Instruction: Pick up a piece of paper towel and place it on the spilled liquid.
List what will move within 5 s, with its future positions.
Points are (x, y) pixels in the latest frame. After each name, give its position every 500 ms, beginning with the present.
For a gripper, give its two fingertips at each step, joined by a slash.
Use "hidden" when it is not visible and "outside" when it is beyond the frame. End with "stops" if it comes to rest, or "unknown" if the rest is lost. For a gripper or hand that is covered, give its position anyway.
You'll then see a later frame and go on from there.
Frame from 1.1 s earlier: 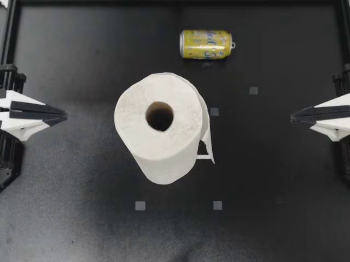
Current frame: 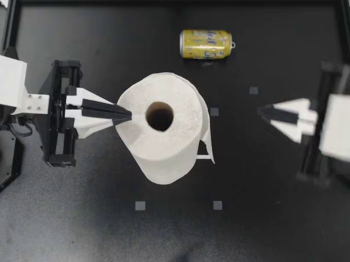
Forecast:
white paper towel sheet: (201, 117) (201, 117) (201, 117) (201, 117) (202, 116) (204, 111) (205, 109) (210, 112) (222, 114) (258, 105) (262, 97)
right gripper: (258, 112)/(259, 109) (238, 152)/(240, 148) (225, 162)/(228, 159) (207, 168)/(228, 154) (202, 151)/(228, 135) (202, 127)/(228, 114) (200, 114)/(223, 106) (214, 108)/(220, 105) (233, 109)/(236, 107) (284, 95)/(288, 95) (284, 80)/(287, 78)

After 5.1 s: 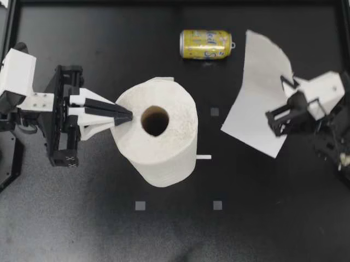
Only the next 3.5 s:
white paper towel sheet: (261, 96) (262, 68) (257, 60) (251, 65) (249, 66) (251, 67) stops
right gripper: (281, 77)/(284, 75) (282, 46)/(285, 45) (272, 36)/(275, 35) (267, 40)/(270, 37) (262, 43)/(269, 36) (262, 39)/(273, 27) (259, 39)/(267, 29) (250, 45)/(253, 40)

